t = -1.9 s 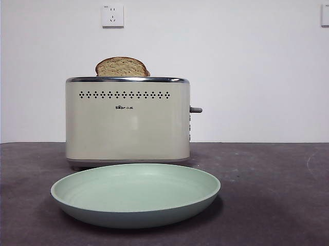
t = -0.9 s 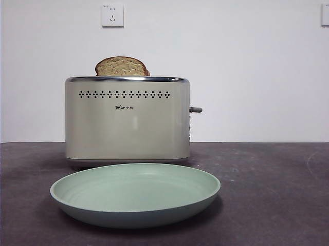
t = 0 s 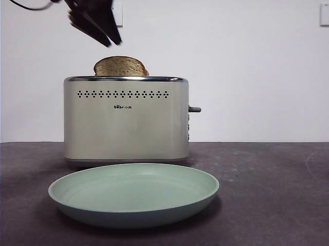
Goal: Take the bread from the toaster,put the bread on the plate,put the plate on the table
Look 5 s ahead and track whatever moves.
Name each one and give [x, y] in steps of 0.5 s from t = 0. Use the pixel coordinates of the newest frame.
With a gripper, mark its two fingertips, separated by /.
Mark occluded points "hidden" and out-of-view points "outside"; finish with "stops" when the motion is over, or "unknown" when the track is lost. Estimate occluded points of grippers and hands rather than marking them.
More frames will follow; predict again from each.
slice of bread: [121, 84] [119, 85] [118, 84] hidden hidden hidden [47, 18] [45, 5] [66, 4] [120, 12] [154, 60]
pale green plate: [135, 195] [135, 195] [135, 195] [141, 194] [141, 194] [141, 194] [141, 194] [143, 194] [151, 186] [160, 138] [164, 118]
left gripper: [109, 46]/[120, 44] [124, 69]/[135, 71] [122, 71]/[125, 72] outside outside outside outside outside outside outside [143, 35]/[153, 27]
right gripper: outside outside outside [282, 0]/[299, 17] [259, 56]/[278, 80] [239, 106]/[258, 126] [220, 142]/[240, 159] [213, 186]/[226, 194] [218, 172]/[223, 176] [225, 126]/[230, 130] [230, 110]/[234, 113]

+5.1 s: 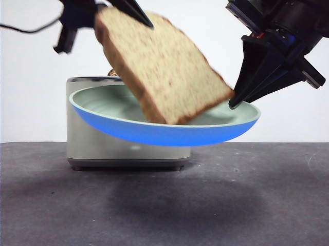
slice of bread: [161, 70] [174, 93] [173, 89] [208, 119] [236, 154] [238, 182] stops
pale green plate: [164, 114] [168, 110] [171, 108] [209, 122] [238, 156] [240, 184] [241, 188] stops
left gripper: [143, 35]/[153, 27] [147, 81]/[157, 71] [140, 67]/[180, 20] [135, 11]/[141, 11] outside outside outside outside outside outside outside
right gripper: [231, 107]/[234, 110] [233, 96]/[237, 99] [235, 95]/[239, 98] [265, 106]/[270, 110] [289, 139]/[294, 143] [292, 172]/[296, 176] [290, 170]/[301, 175] [281, 143]/[310, 153] [284, 31]/[309, 51] outside outside

